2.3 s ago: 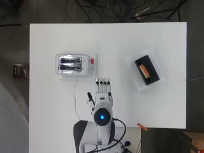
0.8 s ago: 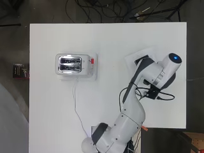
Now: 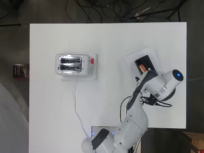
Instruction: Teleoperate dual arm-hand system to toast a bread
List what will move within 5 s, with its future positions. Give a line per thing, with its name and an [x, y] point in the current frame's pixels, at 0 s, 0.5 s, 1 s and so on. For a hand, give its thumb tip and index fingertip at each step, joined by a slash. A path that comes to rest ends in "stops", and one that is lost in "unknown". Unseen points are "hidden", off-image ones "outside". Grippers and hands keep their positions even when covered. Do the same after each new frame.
slice of bread: [144, 71] hidden [139, 63] [113, 46] [92, 38] [82, 48] [71, 58] hidden [70, 60] stops
five-fingered robot hand: [136, 77]/[149, 69] [141, 72]/[146, 68] [136, 64]/[142, 63] [112, 48]/[116, 43] [91, 41]/[94, 35] [81, 51]/[83, 45] [71, 61]/[71, 55] [68, 63]/[68, 53] [71, 64]/[73, 48] [93, 55]/[102, 45] [97, 57]/[104, 44]

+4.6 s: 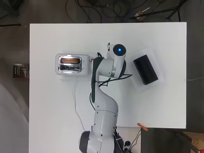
five-fingered robot hand: [98, 53]/[108, 44] [96, 58]/[103, 44] [95, 61]/[100, 49] [95, 59]/[101, 47] [95, 58]/[101, 44] [91, 60]/[93, 47] [96, 59]/[100, 45] [96, 60]/[98, 47] [97, 62]/[99, 49] [96, 59]/[97, 45] [96, 60]/[97, 46]

